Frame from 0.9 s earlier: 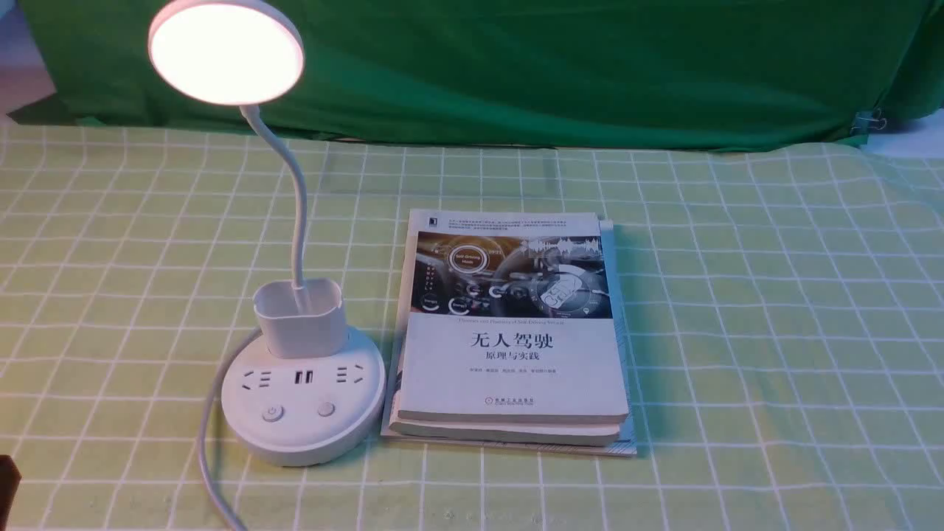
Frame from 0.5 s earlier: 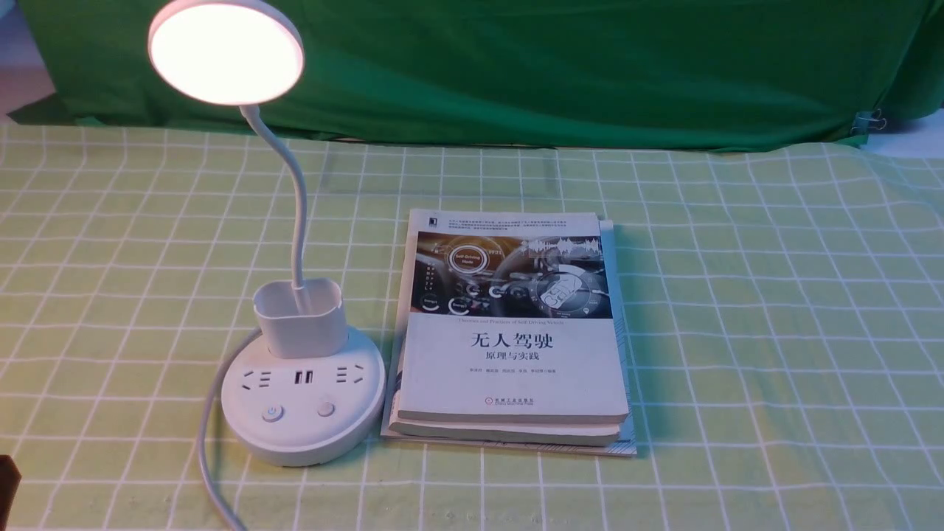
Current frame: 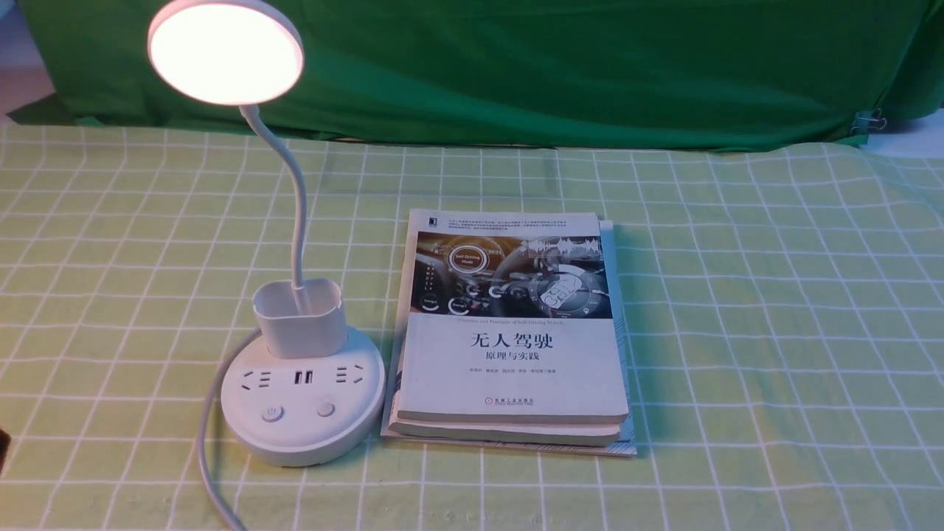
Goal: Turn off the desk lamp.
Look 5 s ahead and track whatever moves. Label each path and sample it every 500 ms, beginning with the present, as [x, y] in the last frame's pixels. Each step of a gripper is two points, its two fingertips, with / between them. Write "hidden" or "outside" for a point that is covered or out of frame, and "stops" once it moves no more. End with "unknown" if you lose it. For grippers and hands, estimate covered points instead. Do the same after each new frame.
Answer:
robot's left gripper: outside outside [198, 423]/[198, 423] [330, 443]/[330, 443] [335, 408]/[335, 408] [330, 405]/[331, 405] [333, 411]/[333, 411] [331, 405]/[332, 405] [328, 414]/[328, 414] [331, 403]/[331, 403] [333, 411]/[333, 411]

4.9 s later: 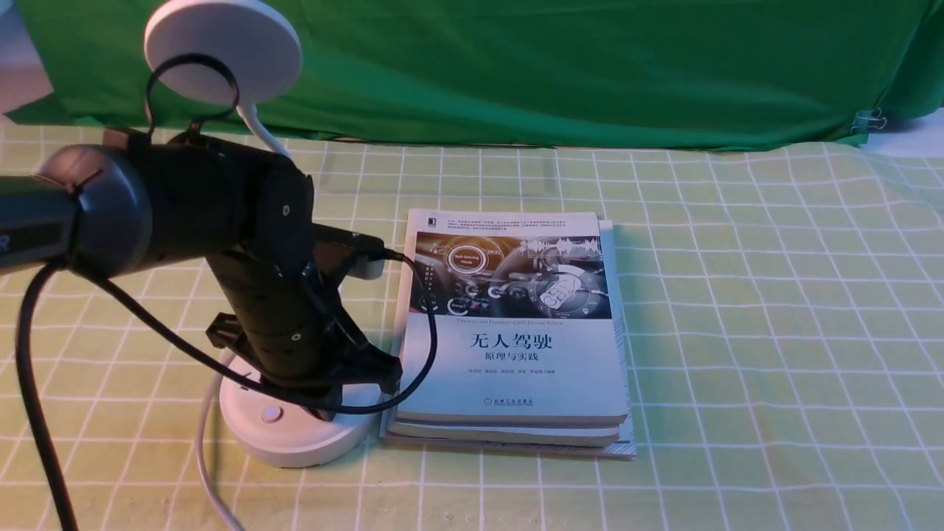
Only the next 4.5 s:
robot's left gripper: [331, 416]/[332, 416] [291, 410]/[291, 411] [184, 430]/[184, 430] [150, 423]/[150, 423] outside outside stops

